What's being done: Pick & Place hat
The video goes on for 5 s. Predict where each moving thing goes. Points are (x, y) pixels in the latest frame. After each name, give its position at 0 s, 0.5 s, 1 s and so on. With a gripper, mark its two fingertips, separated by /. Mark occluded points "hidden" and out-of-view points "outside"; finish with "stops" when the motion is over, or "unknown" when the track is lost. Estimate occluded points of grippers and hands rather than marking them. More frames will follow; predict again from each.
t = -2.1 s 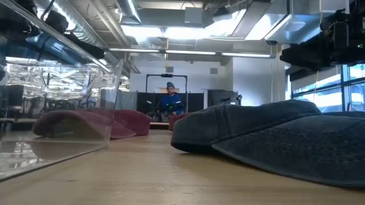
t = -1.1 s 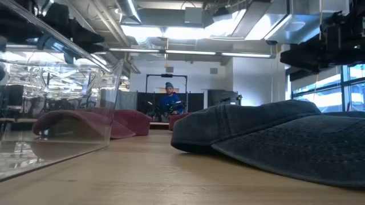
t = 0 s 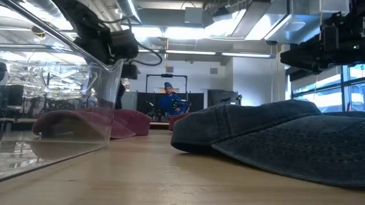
maroon baseball cap: (92, 123) (94, 123) (95, 123) (117, 90) (126, 40) hidden hidden hidden (7, 33) (5, 36) (5, 36)
robot's left gripper: (121, 118)/(119, 119) (119, 134)/(117, 135) (117, 131)/(117, 131) (124, 64)/(124, 63) outside outside outside outside outside outside outside

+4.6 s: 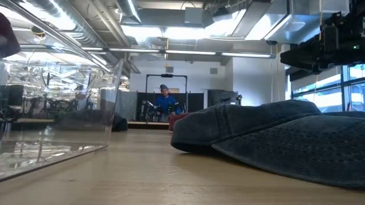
dark grey baseball cap: (279, 141) (279, 141) (279, 141) (279, 141) (279, 141) (279, 141) (279, 141) (279, 141) (276, 140) (271, 137) (268, 136)
robot's left gripper: outside outside outside outside outside outside outside outside outside (126, 2)/outside (126, 2)/outside
robot's right gripper: (279, 57)/(280, 61) (280, 53)/(279, 60) (282, 37)/(279, 46) (275, 23)/(270, 32) (271, 35)/(263, 46) (246, 43)/(240, 54) (237, 75)/(230, 84) (225, 95)/(218, 103) (236, 135)/(226, 137) (231, 146)/(228, 146) (225, 131)/(224, 132)

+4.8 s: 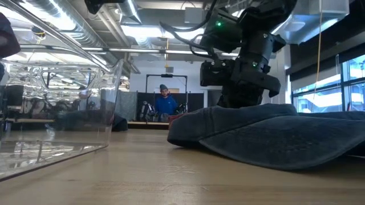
dark grey baseball cap: (268, 135) (255, 126) (223, 99) (201, 81) (196, 74) (194, 71) (183, 68) (156, 19) (94, 13) (66, 42) (63, 55)
robot's left gripper: (126, 2)/outside (126, 1)/outside outside (185, 5)/outside (202, 27)/(205, 14) (200, 29)/(201, 24) (193, 29)/(193, 29) outside outside outside outside
robot's right gripper: (228, 143)/(228, 143) (219, 106)/(218, 107) (216, 47)/(216, 49) (208, 31)/(208, 33) (203, 23)/(203, 25) (201, 20)/(201, 23) (200, 18)/(201, 25) (211, 9)/(217, 20) (223, 30)/(229, 38) (223, 29)/(231, 40) (219, 33)/(228, 43)

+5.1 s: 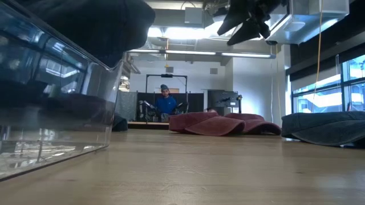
dark grey baseball cap: (63, 57) (63, 69) (62, 73) stops
dark grey baseball cap: (330, 129) (330, 129) (330, 129) (330, 129) (330, 129) (330, 129) (330, 129) (329, 129) (321, 125) (282, 104) (243, 78)
robot's left gripper: (80, 3)/(80, 2) (81, 23)/(80, 22) (81, 22)/(74, 15) outside outside (138, 22)/(141, 16) (145, 28)/(148, 22) (146, 28)/(149, 23) (146, 28)/(149, 23) (146, 29)/(151, 20) (179, 12)/(182, 2)
robot's right gripper: (218, 36)/(227, 45) (215, 44)/(224, 52) (215, 42)/(224, 53) (219, 49)/(230, 59) (261, 83)/(277, 85) (295, 99)/(310, 97) (313, 127)/(327, 124) (316, 139)/(326, 138) (313, 137)/(313, 137) (275, 102)/(276, 102) (227, 38)/(227, 38)

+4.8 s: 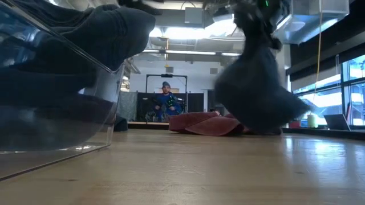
dark grey baseball cap: (258, 92) (220, 58) (209, 59) (204, 55) (198, 52) hidden hidden hidden hidden (65, 55) (63, 58)
robot's left gripper: (163, 14)/(166, 3) (194, 18)/(196, 8) (199, 20)/(201, 12) (200, 21)/(201, 13) (200, 18)/(200, 17) outside outside outside outside outside outside
robot's right gripper: (241, 59)/(242, 60) (217, 27)/(218, 28) (207, 25)/(207, 25) (201, 18)/(202, 19) (200, 17)/(201, 18) outside (218, 8)/(222, 16) (226, 14)/(232, 24) (226, 8)/(233, 19) (226, 5)/(233, 17) (226, 5)/(233, 17)

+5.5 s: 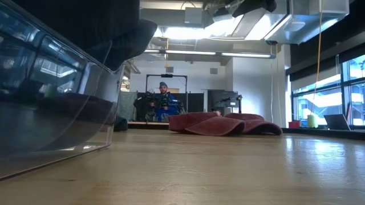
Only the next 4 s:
dark grey baseball cap: (92, 121) (92, 121) (92, 121) (92, 121) (92, 121) (92, 121) (93, 121) (110, 111) (134, 88)
robot's left gripper: outside (112, 6)/outside (101, 55)/(107, 53) (92, 93)/(96, 94) (88, 122)/(92, 125) (84, 131)/(86, 134) (86, 132)/(86, 133) (106, 104)/(107, 104) (130, 60)/(131, 58)
robot's right gripper: (226, 5)/(233, 17) (220, 16)/(227, 25) (205, 30)/(210, 36) (206, 46)/(210, 51) (206, 46)/(210, 51) (207, 47)/(211, 52) (207, 47)/(211, 52) (206, 42)/(209, 50) (194, 22)/(195, 31)

